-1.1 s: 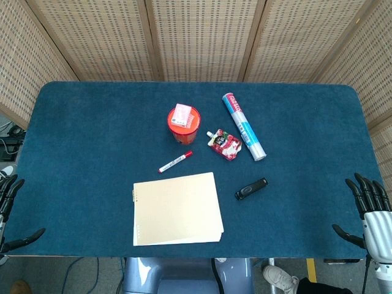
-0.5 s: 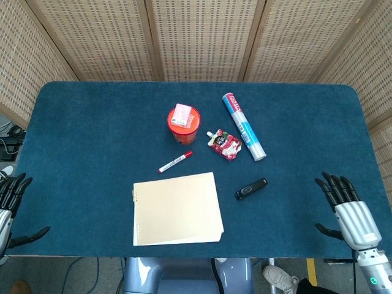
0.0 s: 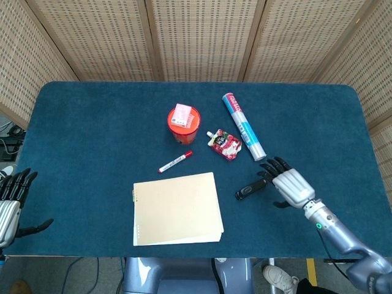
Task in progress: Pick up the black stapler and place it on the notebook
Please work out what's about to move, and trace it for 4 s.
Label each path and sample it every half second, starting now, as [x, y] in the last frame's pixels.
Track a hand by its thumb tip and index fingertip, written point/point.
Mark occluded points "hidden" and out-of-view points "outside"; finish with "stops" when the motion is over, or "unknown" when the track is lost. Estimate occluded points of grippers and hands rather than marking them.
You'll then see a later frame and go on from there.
black stapler: [252, 189] [252, 189] [251, 188] [241, 185] [203, 195] [186, 209] [184, 215] stops
left robot hand: [53, 220]/[37, 173] [55, 218]/[40, 171] [56, 218]/[41, 172] [57, 219]/[43, 172] [57, 218]/[43, 171] [58, 219]/[45, 172] [60, 220]/[48, 173] [61, 223]/[49, 174] [60, 225]/[48, 175]
right robot hand: [274, 203]/[258, 173] [246, 196]/[242, 176] [241, 194]/[238, 179] [231, 192]/[226, 180] [193, 204]/[186, 194] [176, 219]/[158, 205] [187, 209]/[164, 191] [246, 193]/[233, 166] [305, 203]/[300, 162]

